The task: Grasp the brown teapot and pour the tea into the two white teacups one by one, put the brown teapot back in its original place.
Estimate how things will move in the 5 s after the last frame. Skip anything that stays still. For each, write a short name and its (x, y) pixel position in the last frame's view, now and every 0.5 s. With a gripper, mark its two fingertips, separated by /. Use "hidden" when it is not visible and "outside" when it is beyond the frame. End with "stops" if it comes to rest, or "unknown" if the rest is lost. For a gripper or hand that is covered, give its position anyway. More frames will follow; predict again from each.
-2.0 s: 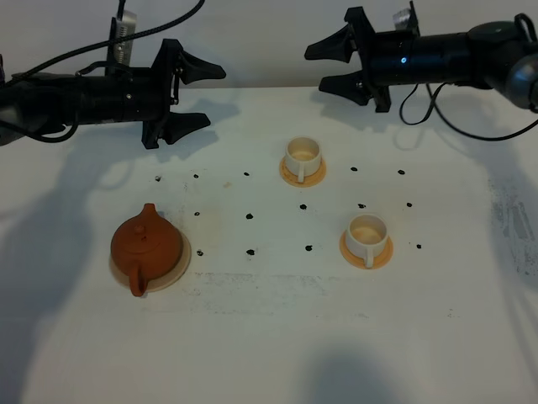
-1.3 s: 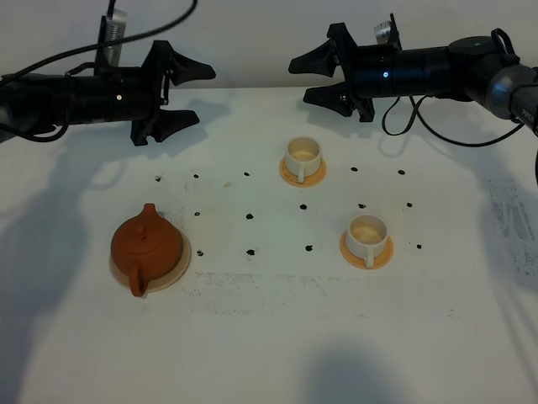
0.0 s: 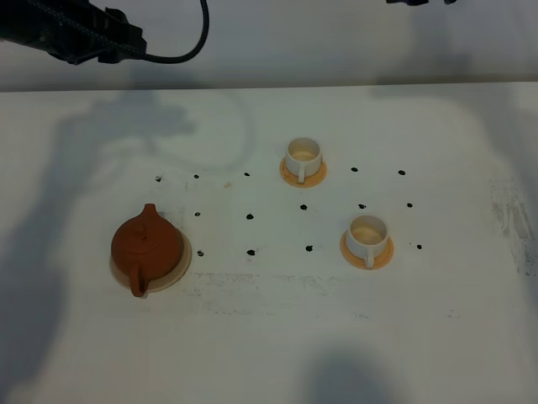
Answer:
left gripper: (55, 7)/(116, 12) (41, 7)/(103, 12) (35, 8)/(98, 13) (41, 11)/(104, 18) (55, 12)/(119, 25) (37, 43)/(99, 56) (26, 118)/(81, 140) (28, 157)/(81, 178) (30, 165)/(82, 184) (30, 164)/(83, 184) (32, 168)/(84, 189)

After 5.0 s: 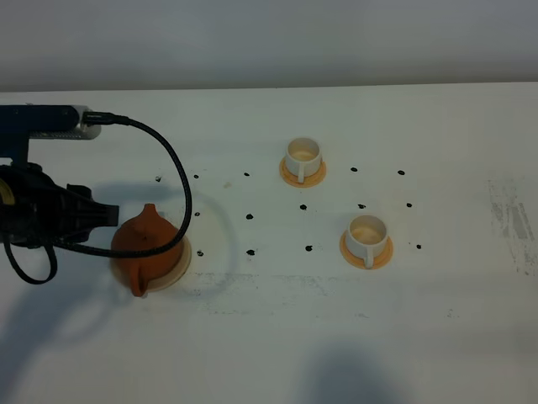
left gripper: (32, 168)/(84, 189) (53, 191)/(104, 214) (77, 213)/(120, 239) (68, 219)/(107, 247) (54, 210)/(95, 233) (61, 204)/(103, 224) (67, 224)/(108, 236) (75, 229)/(115, 242) (90, 234)/(127, 242) (102, 237)/(137, 244) (108, 238)/(142, 246)

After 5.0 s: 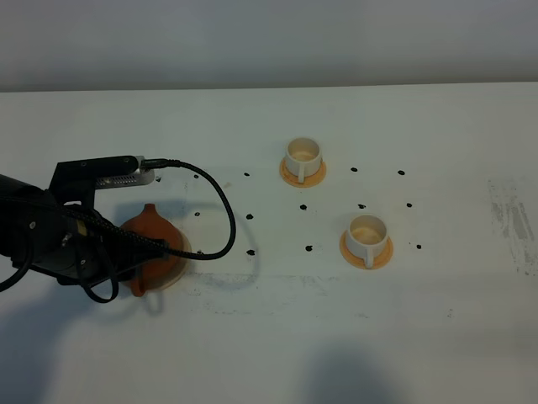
left gripper: (108, 238)/(142, 246) (109, 241)/(143, 248) (113, 255)/(146, 263) (118, 254)/(151, 261) (122, 254)/(155, 260) (125, 257)/(154, 261) (128, 260)/(152, 264) (133, 263)/(146, 266) (135, 267)/(143, 268) stops

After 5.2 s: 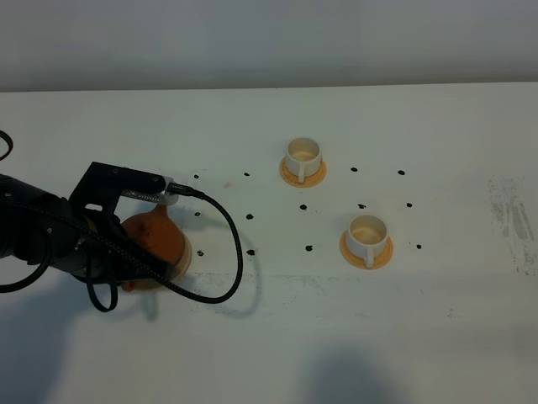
brown teapot: (150, 243) (152, 230) (158, 215) (164, 202) (175, 193) (196, 188) (213, 189) (237, 191) (266, 194) (296, 197) (303, 195)
left gripper: (131, 262)/(138, 264) (132, 250)/(139, 253) (137, 237)/(144, 239) (141, 224)/(148, 227) (150, 215)/(156, 219) (166, 210)/(172, 213) (180, 209)/(185, 214) (202, 207)/(206, 213) (229, 204)/(233, 210) (256, 202)/(259, 208) (262, 196)/(264, 203)

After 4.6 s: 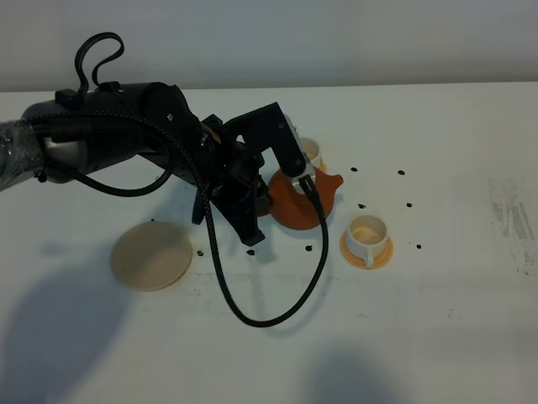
brown teapot: (302, 198) (303, 194) (306, 193) (314, 196) (319, 194) (322, 193) (322, 196) (321, 194) (320, 192) (323, 190) (324, 189)
left gripper: (261, 201)/(264, 208) (262, 194)/(264, 201) (264, 189)/(266, 196) (272, 187)/(273, 194) (278, 182)/(277, 188) (282, 178)/(281, 184) (285, 177)/(283, 183) (284, 174)/(282, 181) (285, 171)/(282, 178) (288, 169)/(285, 175) (290, 167)/(287, 172)

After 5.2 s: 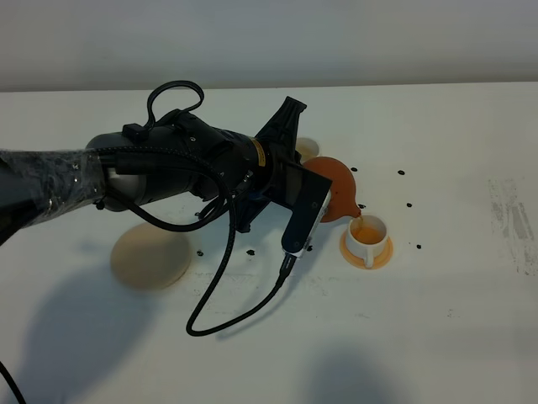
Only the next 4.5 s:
left gripper: (289, 166)/(287, 172) (293, 167)/(290, 173) (293, 167)/(290, 173) (294, 167)/(291, 173) (296, 165)/(293, 170) stops

